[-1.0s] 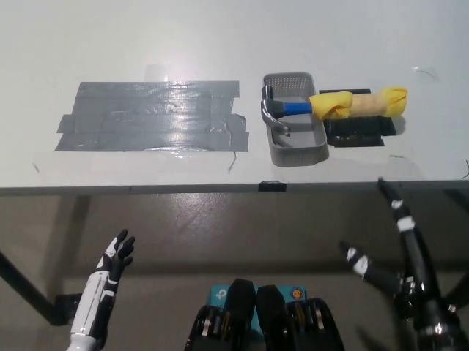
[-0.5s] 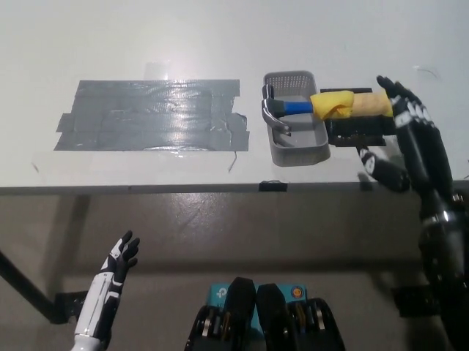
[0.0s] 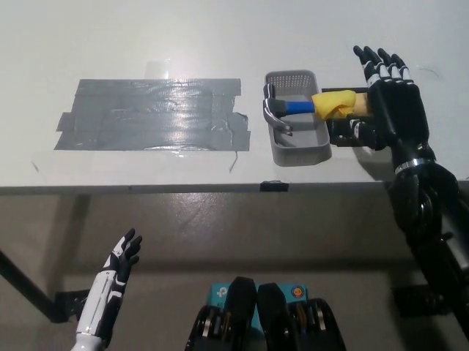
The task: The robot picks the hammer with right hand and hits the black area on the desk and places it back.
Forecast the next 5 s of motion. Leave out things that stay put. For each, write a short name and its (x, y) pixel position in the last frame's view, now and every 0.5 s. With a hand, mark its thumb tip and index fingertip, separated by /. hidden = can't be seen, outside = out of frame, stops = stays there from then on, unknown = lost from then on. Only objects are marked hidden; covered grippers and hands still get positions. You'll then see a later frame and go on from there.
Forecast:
claw hammer with yellow-wrapped blue handle: (336, 106) (336, 106) (336, 106) (337, 106) (341, 102) (350, 83) (377, 51) (409, 72) (423, 103) (425, 97) (422, 40)
left robot hand: (137, 257)/(133, 230) (139, 257)/(135, 229) (139, 257)/(136, 229) (139, 257)/(136, 230) (139, 256)/(136, 229) (140, 250)/(137, 223) (141, 248)/(137, 221) (144, 251)/(137, 220) (149, 256)/(138, 220) (151, 257)/(139, 219) (149, 252)/(147, 218)
right robot hand: (352, 121)/(355, 48) (346, 127)/(347, 52) (340, 128)/(337, 55) (339, 128)/(333, 66) (349, 118)/(344, 82) (356, 102)/(352, 44) (374, 75)/(391, 13) (410, 94)/(418, 45) (426, 123)/(433, 86) (431, 116)/(430, 85) (440, 63)/(432, 25)

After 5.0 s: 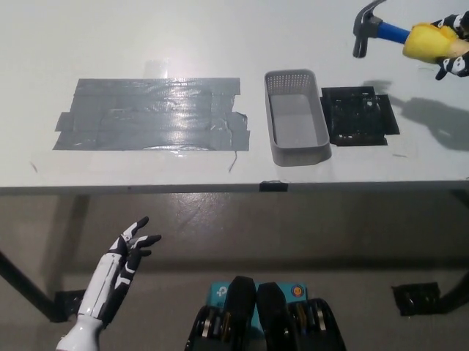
claw hammer with yellow-wrapped blue handle: (422, 40) (419, 75) (421, 50) (429, 26) (409, 87) (403, 139) (405, 144) (405, 149) stops
left robot hand: (149, 252)/(147, 218) (141, 251)/(141, 214) (141, 251)/(141, 214) (141, 251)/(141, 214) (140, 251)/(141, 213) (140, 250)/(141, 213) (140, 252)/(141, 215) (138, 257)/(139, 220) (138, 256)/(139, 219) stops
right robot hand: (440, 63)/(432, 25) (435, 86)/(413, 56) (435, 64)/(417, 31) (434, 41)/(429, 16) (417, 97)/(404, 66) (409, 126)/(398, 111) (413, 101)/(403, 82) (403, 105)/(427, 48) (396, 97)/(435, 23) (350, 194)/(389, 109) (329, 268)/(373, 187)

